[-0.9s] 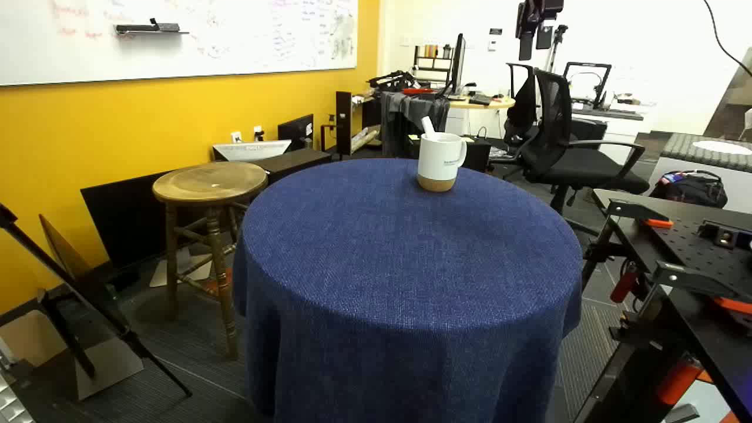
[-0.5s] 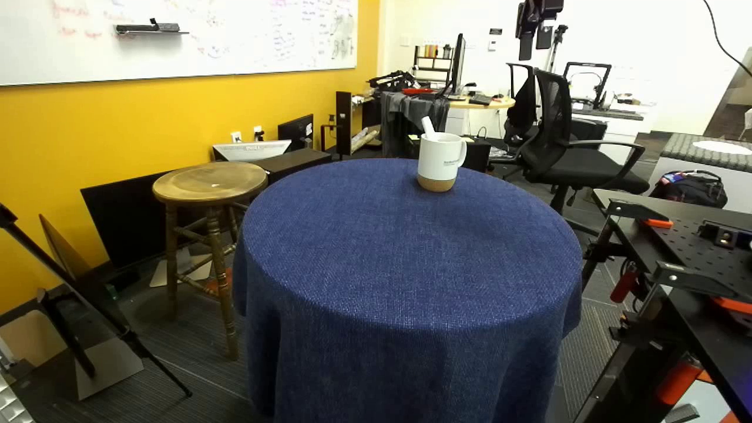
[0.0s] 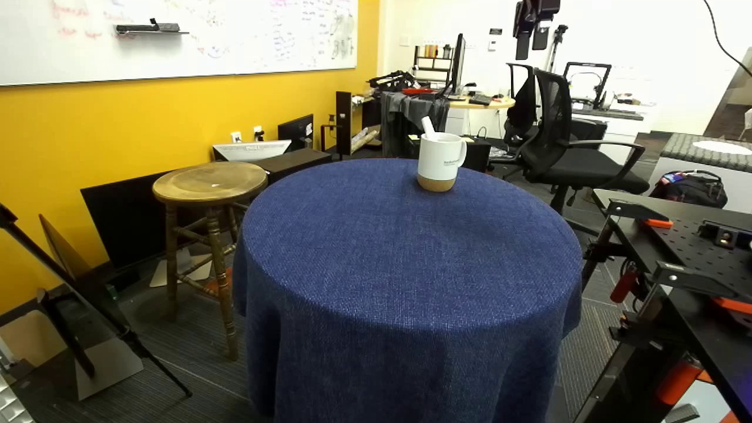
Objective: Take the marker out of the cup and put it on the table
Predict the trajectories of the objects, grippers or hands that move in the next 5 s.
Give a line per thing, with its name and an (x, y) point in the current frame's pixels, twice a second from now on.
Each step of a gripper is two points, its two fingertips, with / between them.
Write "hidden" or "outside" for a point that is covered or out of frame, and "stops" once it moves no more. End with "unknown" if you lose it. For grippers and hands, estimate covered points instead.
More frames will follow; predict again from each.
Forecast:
gripper: (520, 60)/(537, 51) (483, 62)/(490, 62) (456, 60)/(450, 62) (449, 71)/(437, 76) (445, 88)/(432, 94) (433, 86)/(417, 91) (431, 105)/(416, 109) (435, 114)/(421, 118) (431, 123)/(423, 125) stops

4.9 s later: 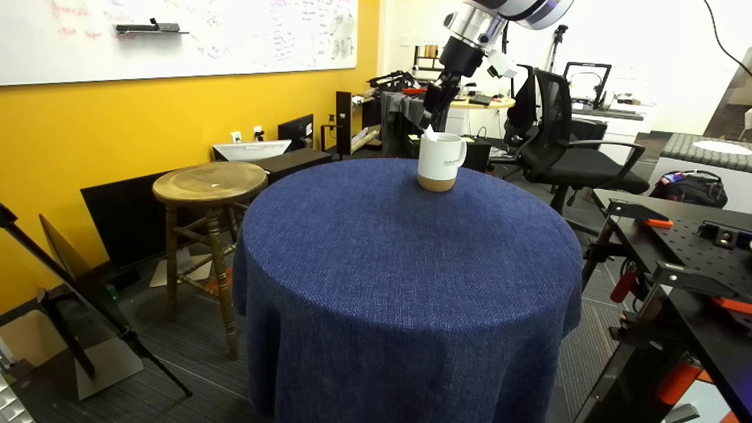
white marker with black cap: (437, 150) (439, 137) (440, 124) (439, 109) (422, 87) (424, 97) (446, 117) (455, 123) (446, 141) (436, 173) (427, 204)
gripper: (428, 127)/(425, 128) (429, 123)/(426, 124) (439, 107)/(436, 109) (436, 72)/(433, 74) (421, 38)/(419, 40) (408, 52)/(406, 53) (436, 83)/(436, 83) (436, 97)/(435, 96) (425, 114)/(424, 115) (421, 124)/(422, 125) (420, 125)/(424, 129)

